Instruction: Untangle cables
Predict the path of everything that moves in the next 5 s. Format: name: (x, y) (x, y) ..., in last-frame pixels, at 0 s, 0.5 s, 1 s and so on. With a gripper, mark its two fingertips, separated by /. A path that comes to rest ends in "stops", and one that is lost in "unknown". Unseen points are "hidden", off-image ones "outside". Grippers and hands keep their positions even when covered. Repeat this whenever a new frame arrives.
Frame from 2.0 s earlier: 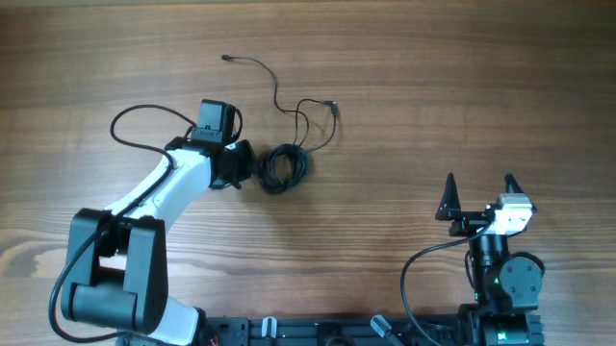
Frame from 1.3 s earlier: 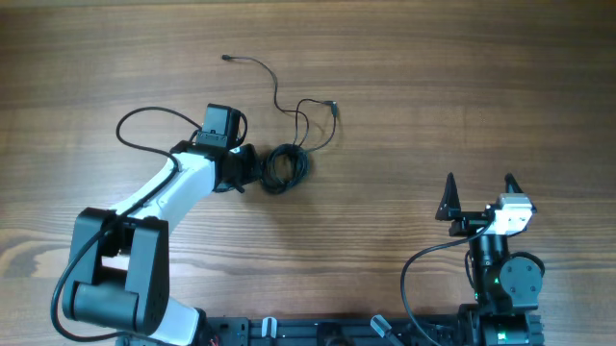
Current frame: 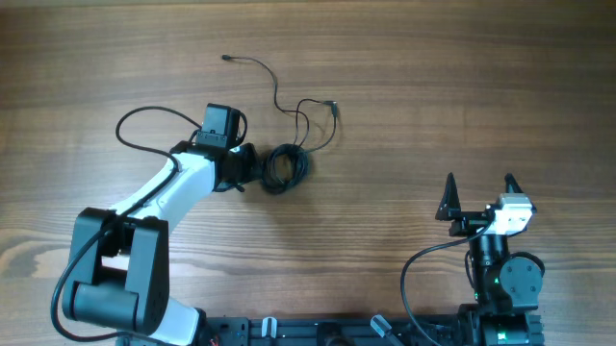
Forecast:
robot's left gripper: (246, 172)/(256, 168) (245, 173)/(256, 168) (244, 175)/(256, 170) (250, 177)/(263, 173) (257, 172)/(258, 172) (251, 174)/(264, 170) (251, 175)/(265, 171) (250, 175)/(266, 170) (252, 171)/(263, 167) (203, 139)/(213, 132) (168, 165)/(202, 135)

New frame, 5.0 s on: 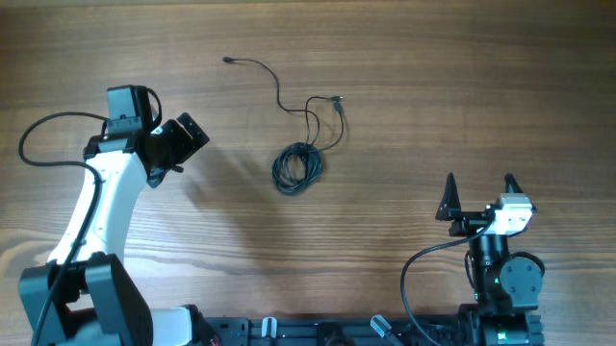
robot's right gripper: (452, 175)/(506, 175) (452, 175)/(506, 175) (452, 175)/(507, 175) (442, 178)/(495, 173) (451, 175)/(511, 158) (442, 128)/(497, 119) (410, 116)/(452, 118) (402, 116)/(442, 121) stops

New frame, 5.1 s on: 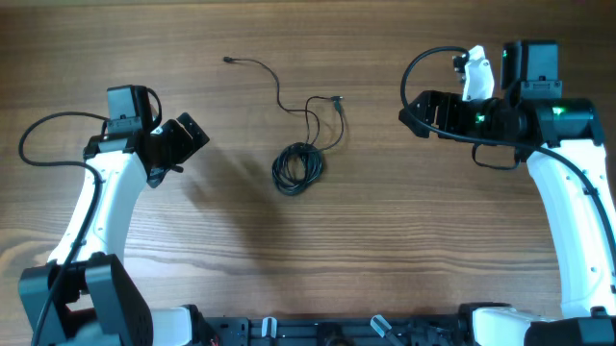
tangled black cables: (299, 154) (299, 154) (299, 154) (291, 150) (264, 136) (265, 136) (265, 136) (266, 136) (265, 136) (267, 138) (271, 143)
robot's left gripper: (168, 165)/(202, 135) (207, 141)/(209, 140) (272, 144)/(290, 142) (281, 156)/(281, 156) (244, 163)/(261, 148) (245, 157)/(253, 153) (248, 159)/(255, 156) (248, 158)/(255, 155) (248, 158)/(255, 155) (246, 163)/(258, 157) (241, 132)/(259, 124)
robot's right gripper: (402, 115)/(442, 120) (408, 89)/(451, 93) (408, 97)/(434, 104) (385, 115)/(398, 117) (353, 135)/(357, 135) (301, 150)/(316, 152) (288, 163)/(302, 167) (287, 158)/(296, 161) (284, 163)/(288, 164) (280, 154)/(280, 154) (290, 163)/(290, 162)

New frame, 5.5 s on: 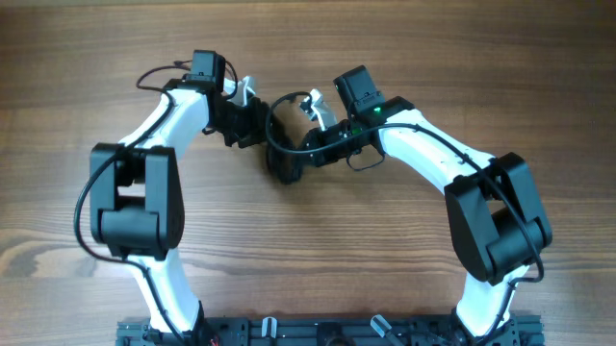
tangled black cables: (275, 148) (276, 148) (277, 147) (284, 140) (293, 139) (301, 142) (301, 141) (298, 138) (299, 137) (299, 138) (305, 140)
robot's left gripper: (272, 137)/(284, 130) (276, 144)/(276, 144) (278, 144)/(278, 144) (278, 144)/(278, 144) (280, 145)/(280, 145) (275, 142)/(279, 140) (260, 137)/(273, 130) (265, 156)/(278, 149) (269, 142)/(278, 138) (274, 131)/(284, 127) (271, 149)/(287, 144)
robot's right gripper: (293, 160)/(293, 160) (297, 157)/(299, 157) (293, 148)/(293, 148) (305, 125)/(306, 125) (361, 147)/(361, 147) (349, 157)/(370, 167) (330, 142)/(343, 146) (312, 138)/(330, 139) (321, 142)/(325, 142) (312, 157)/(312, 157) (305, 137)/(311, 137)

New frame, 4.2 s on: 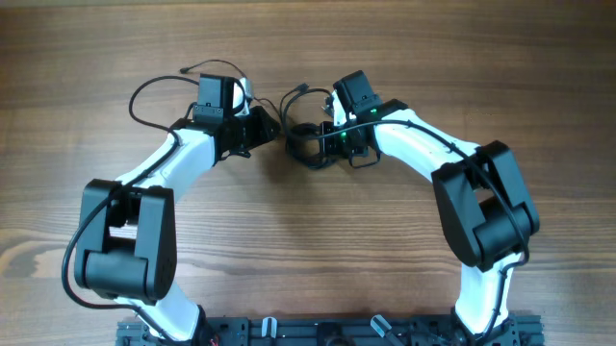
tangled black cables: (299, 136) (299, 138) (308, 141) (308, 140) (305, 138) (293, 137) (290, 138) (287, 138) (292, 142) (298, 147) (302, 150)
robot's left gripper: (270, 130)/(279, 127) (257, 133)/(269, 127) (287, 149)/(305, 153) (291, 149)/(298, 163) (309, 159)/(316, 179) (308, 165)/(308, 165) (308, 148)/(308, 148) (306, 154)/(308, 159) (284, 131)/(298, 148) (305, 157)/(315, 169) (302, 167)/(312, 182)
robot's right gripper: (322, 150)/(322, 150) (306, 161)/(308, 161) (349, 124)/(354, 127) (378, 128)/(388, 134) (379, 128)/(390, 135) (374, 130)/(385, 136) (328, 129)/(338, 136) (310, 132)/(313, 134) (323, 138)/(341, 145) (351, 142)/(378, 153) (360, 138)/(387, 151)

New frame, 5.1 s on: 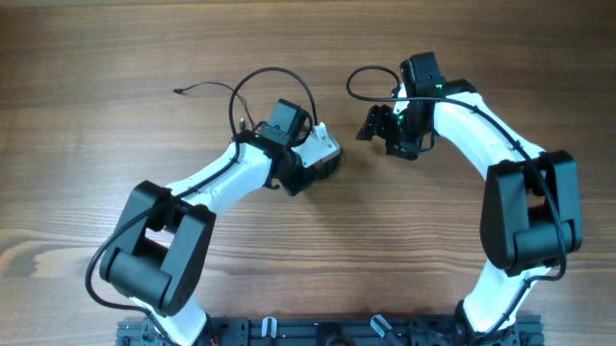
tangled black cables: (302, 150) (299, 149) (299, 150) (299, 150) (299, 146) (292, 136) (284, 119) (277, 126) (269, 137) (260, 147) (258, 151)
robot's left gripper: (307, 170)/(311, 176) (304, 162)/(311, 172) (311, 170)/(316, 179) (309, 169)/(313, 176) (312, 159)/(312, 159) (294, 140)/(295, 141) (276, 114)/(277, 114) (250, 120)/(250, 120) (246, 122)/(246, 122) (256, 125)/(256, 125) (259, 126)/(259, 126)
robot's right gripper: (359, 137)/(387, 150) (351, 138)/(378, 150) (351, 138)/(378, 150) (351, 137)/(378, 150) (338, 139)/(361, 149) (320, 141)/(335, 147) (314, 138)/(330, 143) (323, 119)/(337, 129) (315, 126)/(321, 125) (298, 127)/(304, 111) (285, 138)/(292, 126)

